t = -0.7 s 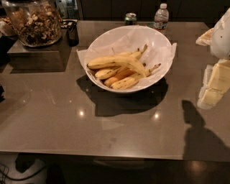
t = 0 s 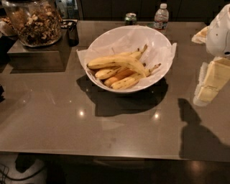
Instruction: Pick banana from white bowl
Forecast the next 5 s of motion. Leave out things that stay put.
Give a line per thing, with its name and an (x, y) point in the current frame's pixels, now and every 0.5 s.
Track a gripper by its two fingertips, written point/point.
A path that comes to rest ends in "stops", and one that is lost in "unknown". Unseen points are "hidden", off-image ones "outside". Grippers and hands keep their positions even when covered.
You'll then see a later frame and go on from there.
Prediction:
robot gripper: (199, 103)/(192, 40) (169, 93)/(158, 37) (160, 90)/(147, 36) (148, 87)/(140, 35) (139, 85)/(131, 36) (131, 83)/(122, 37) (123, 82)/(113, 39) (118, 77)/(111, 49) (114, 70)/(110, 54) (113, 66)/(109, 56) (113, 66)/(110, 56)

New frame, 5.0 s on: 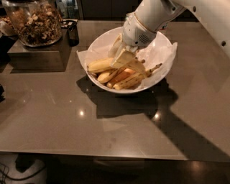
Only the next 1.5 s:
curved yellow banana: (119, 64) (124, 55) (131, 46) (140, 43)
robot gripper: (113, 66)/(110, 56) (120, 57)/(116, 45) (130, 50)/(125, 36) (141, 46)/(136, 30)

